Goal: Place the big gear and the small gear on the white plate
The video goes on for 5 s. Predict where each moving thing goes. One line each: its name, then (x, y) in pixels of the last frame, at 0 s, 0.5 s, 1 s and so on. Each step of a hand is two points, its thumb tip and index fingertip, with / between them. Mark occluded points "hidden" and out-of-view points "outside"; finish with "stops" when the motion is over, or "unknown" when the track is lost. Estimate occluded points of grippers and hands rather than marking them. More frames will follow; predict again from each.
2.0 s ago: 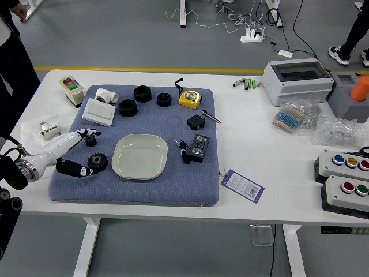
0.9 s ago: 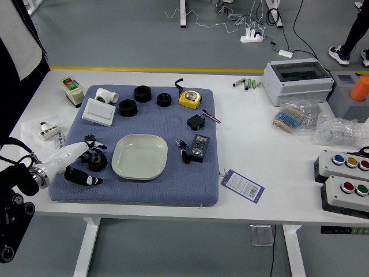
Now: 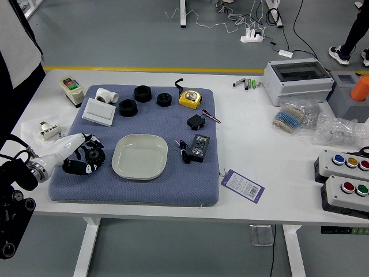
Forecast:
big black gear: (95, 156) (121, 140) (148, 157) (154, 160) stops
white and black robot hand: (95, 167)/(103, 147) (120, 153)/(129, 130) (142, 162)/(151, 141) (149, 164)/(148, 134) (120, 148)/(114, 117) (110, 146)/(108, 124) (102, 145)/(103, 127) (94, 147)/(97, 131) (93, 147)/(97, 134) (94, 147)/(99, 136) (97, 147)/(102, 137)

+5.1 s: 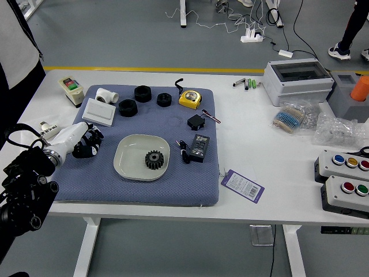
small black gear: (95, 140) (118, 124) (129, 138) (130, 152) stops
white and black robot hand: (97, 147)/(103, 137) (119, 133)/(126, 121) (128, 148)/(137, 134) (132, 161)/(135, 133) (128, 144)/(123, 109) (88, 126)/(76, 109) (73, 129)/(67, 118) (69, 122)/(80, 118) (70, 122)/(81, 120) (66, 123)/(77, 121) (65, 123)/(76, 122)

